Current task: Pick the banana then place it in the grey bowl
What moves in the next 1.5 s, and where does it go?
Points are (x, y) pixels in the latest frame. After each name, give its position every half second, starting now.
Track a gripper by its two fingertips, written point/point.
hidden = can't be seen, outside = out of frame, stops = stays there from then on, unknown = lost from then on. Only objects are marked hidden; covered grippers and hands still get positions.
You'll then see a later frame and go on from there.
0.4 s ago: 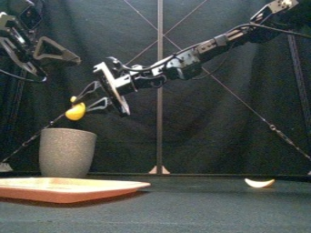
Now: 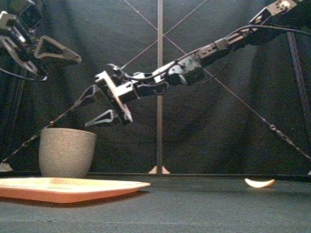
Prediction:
left gripper: (80, 59)/(79, 62) (80, 59)/(79, 62) (78, 64)/(77, 67) (79, 71)/(77, 74)
right gripper: (74, 105)/(86, 125) (116, 89)/(127, 106) (171, 68)/(175, 86) (202, 54)/(202, 75)

